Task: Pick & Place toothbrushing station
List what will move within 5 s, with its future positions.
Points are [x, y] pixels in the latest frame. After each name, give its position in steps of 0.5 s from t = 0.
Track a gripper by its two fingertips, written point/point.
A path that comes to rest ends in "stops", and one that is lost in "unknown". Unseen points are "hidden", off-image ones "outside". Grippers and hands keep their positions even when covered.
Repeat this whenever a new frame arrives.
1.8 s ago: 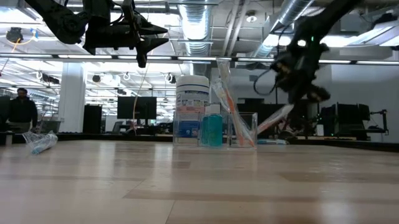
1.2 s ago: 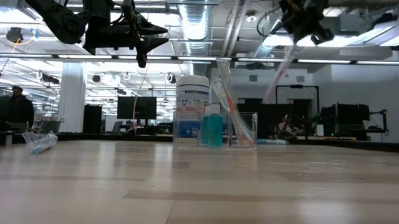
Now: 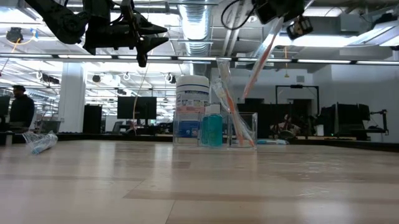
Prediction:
wrapped orange toothbrush: [262, 58] [259, 73] [253, 90] [247, 105] stops
robot's left gripper: [168, 39]/[167, 31] [168, 39]/[167, 31] [168, 39]/[167, 31] [168, 39]/[167, 31] [168, 39]/[167, 31] [168, 38]/[167, 31] [172, 22]/[171, 16] outside [166, 5]/[166, 0] stops
robot's right gripper: [281, 19]/[281, 19] [274, 32]/[274, 32] [267, 48]/[267, 48] [257, 66]/[257, 66] [253, 62]/[255, 66] [236, 33]/[244, 52] outside outside outside/[212, 6] outside outside

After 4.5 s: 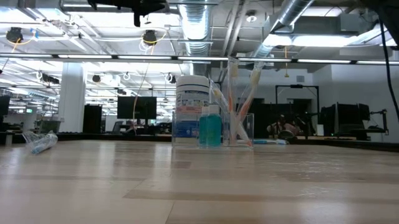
wrapped blue toothbrush: [41, 143] [41, 143] [41, 143] [41, 143] [41, 143] [41, 143] [41, 143] [41, 143] [39, 142] [127, 114] [160, 63]
robot's left gripper: [165, 6]/[166, 1] [166, 6]/[166, 1] [142, 54]/[144, 50] [109, 88]/[116, 85] [81, 119]/[92, 116] [55, 125]/[80, 121] [33, 132]/[56, 130] [39, 145]/[62, 141] [45, 147]/[55, 145] [125, 103]/[125, 103] [157, 43]/[157, 43]

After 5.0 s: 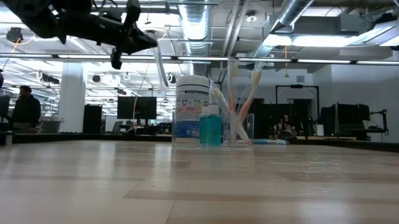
wrapped blue toothbrush: [160, 63] [184, 82] [186, 97] [188, 112] stops
robot's left gripper: [157, 43]/[157, 43] [188, 58]/[188, 58] [197, 82]/[197, 82] [199, 96]/[200, 95] [197, 90]/[202, 80] [188, 50]/[191, 39] [116, 66]/[118, 58] [60, 74]/[77, 66] [26, 85]/[53, 81] [87, 85]/[105, 77] [97, 85]/[114, 76]

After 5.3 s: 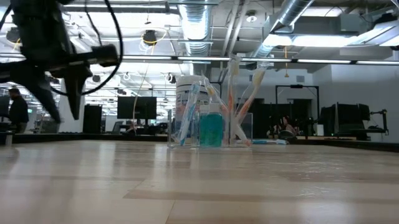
wrapped teal toothbrush: hidden hidden hidden hidden hidden hidden hidden hidden [7, 150] [41, 78] [143, 19]
robot's left gripper: [59, 122]/[74, 119] [111, 71]/[117, 67] [64, 59]/[63, 54] outside outside outside outside outside outside outside outside

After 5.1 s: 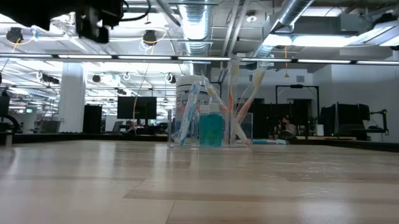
wrapped teal toothbrush: [163, 7] [170, 2] [173, 1] [175, 3] [177, 4] [176, 4] [177, 4] [184, 4] [195, 4] [203, 3] [207, 3]

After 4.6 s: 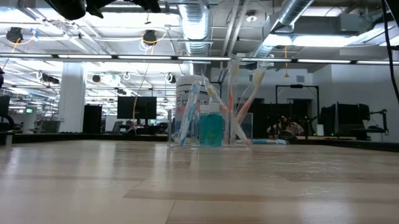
wrapped teal toothbrush: [204, 3] [208, 2] [203, 3] hidden hidden hidden hidden [188, 52] [186, 67] [172, 75] [177, 84]
robot's left gripper: outside outside outside [177, 10]/outside [163, 2]/outside outside outside stops
robot's right gripper: outside outside outside outside outside outside outside [188, 31]/[188, 31] [190, 39]/[190, 39] [173, 47]/[173, 47] [173, 56]/[173, 56]

